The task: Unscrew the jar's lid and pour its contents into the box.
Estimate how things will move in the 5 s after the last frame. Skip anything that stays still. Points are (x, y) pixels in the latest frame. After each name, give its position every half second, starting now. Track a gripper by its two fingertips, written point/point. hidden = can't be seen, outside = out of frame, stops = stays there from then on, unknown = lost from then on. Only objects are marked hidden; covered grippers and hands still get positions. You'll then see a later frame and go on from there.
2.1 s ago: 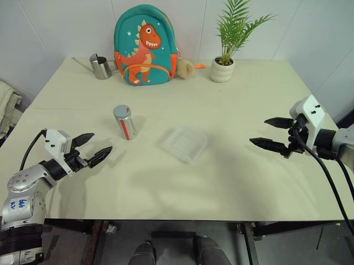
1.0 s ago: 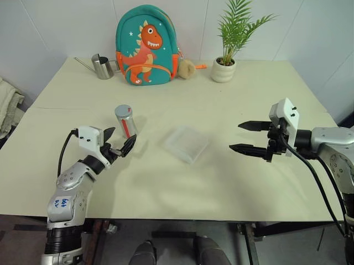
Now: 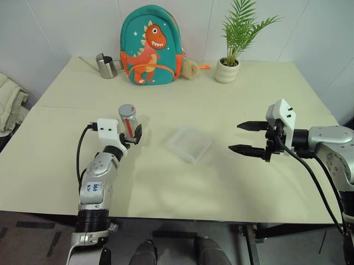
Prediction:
silver jar with red stripe: (130, 122) (130, 123) (127, 122) (129, 117) (149, 116) (162, 120) (175, 125) (175, 124) (176, 125) (175, 128) (173, 137)
gray lid with red arrow: (127, 110) (127, 110) (124, 110) (125, 103) (146, 101) (160, 105) (175, 109) (176, 108) (177, 109) (175, 112) (173, 122)
left gripper: (118, 121)/(141, 124) (117, 112)/(141, 114) (119, 112)/(136, 114) (122, 106)/(140, 110) (146, 106)/(161, 113) (163, 112)/(173, 121) (180, 119)/(185, 129) (181, 118)/(186, 128) (181, 118)/(186, 129) (181, 121)/(185, 133) (182, 127)/(184, 143)
right gripper: (237, 126)/(228, 147) (238, 125)/(228, 145) (237, 122)/(227, 142) (229, 110)/(215, 130) (205, 94)/(184, 110) (195, 96)/(172, 111) (185, 98)/(159, 113) (183, 99)/(159, 113) (182, 99)/(159, 113) (176, 103)/(160, 117) (170, 112)/(160, 130)

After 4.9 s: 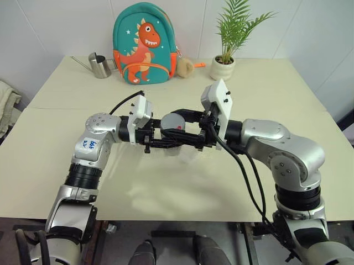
silver jar with red stripe: (173, 137) (173, 136) (170, 135) (167, 137) (169, 137) (166, 137) (163, 136) (169, 139) (171, 137) (170, 137) (166, 136)
gray lid with red arrow: (173, 123) (172, 121) (168, 119) (167, 121) (168, 121) (166, 121) (161, 120) (168, 123) (171, 120) (170, 121) (165, 119)
left gripper: (181, 127)/(184, 144) (182, 127)/(185, 143) (180, 126)/(181, 142) (178, 127)/(180, 143) (180, 127)/(181, 143) (177, 127)/(179, 143) (173, 125)/(175, 141) (180, 129)/(181, 145) (183, 128)/(184, 144) (181, 127)/(182, 144) (176, 126)/(178, 141)
right gripper: (170, 113)/(160, 130) (168, 110)/(159, 130) (163, 105)/(153, 132) (162, 101)/(150, 128) (162, 102)/(150, 128) (171, 102)/(158, 128) (192, 96)/(178, 119) (169, 94)/(154, 119) (161, 102)/(148, 126) (168, 104)/(154, 128) (186, 104)/(170, 127)

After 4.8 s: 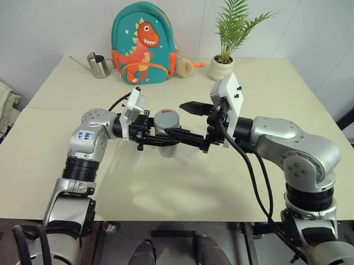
right gripper: (179, 107)/(164, 130) (195, 100)/(179, 121) (179, 94)/(162, 115) (166, 96)/(150, 119) (166, 103)/(149, 123) (170, 104)/(154, 124) (174, 104)/(158, 126) (177, 105)/(161, 127) (177, 106)/(161, 129) (175, 107)/(159, 130) (176, 104)/(160, 127)

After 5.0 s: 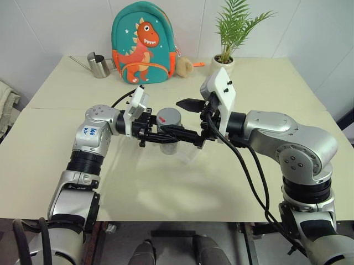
silver jar with red stripe: (169, 134) (169, 133) (169, 133) (169, 133) (169, 132) (168, 132) (169, 140) (156, 131) (146, 106) (146, 95) (156, 90)
gray lid with red arrow: (169, 117) (169, 117) (169, 117) (169, 117) (168, 116) (168, 114) (176, 96) (221, 96) (250, 133) (253, 153) (254, 153)
left gripper: (180, 124)/(181, 140) (180, 124)/(181, 140) (180, 124)/(181, 139) (180, 124)/(181, 139) (179, 123)/(181, 139) (179, 122)/(181, 138) (180, 132)/(181, 147) (166, 123)/(168, 137) (153, 97)/(159, 109) (152, 86)/(159, 96) (163, 83)/(169, 92)
right gripper: (176, 104)/(160, 127) (173, 106)/(159, 127) (172, 107)/(160, 127) (171, 108)/(160, 126) (170, 107)/(160, 125) (169, 105)/(159, 123) (178, 86)/(167, 106) (223, 88)/(211, 103) (254, 127)/(242, 135) (266, 144)/(248, 152) (275, 132)/(253, 146)

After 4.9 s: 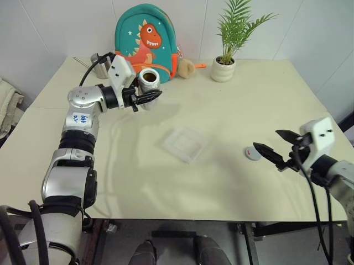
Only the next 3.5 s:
silver jar with red stripe: (149, 89) (181, 90) (199, 94) (190, 94) (168, 95) (150, 112) (148, 118) (148, 119)
left gripper: (156, 82)/(163, 92) (190, 84)/(195, 91) (209, 93)/(214, 96) (198, 99)/(203, 94) (169, 94)/(179, 89) (145, 105)/(160, 109) (144, 111)/(159, 120) (139, 116)/(155, 131)
right gripper: (275, 131)/(253, 144) (272, 139)/(254, 155) (271, 142)/(255, 161) (271, 138)/(255, 158) (266, 134)/(250, 154) (261, 130)/(247, 150) (257, 130)/(245, 151) (256, 129)/(244, 150)

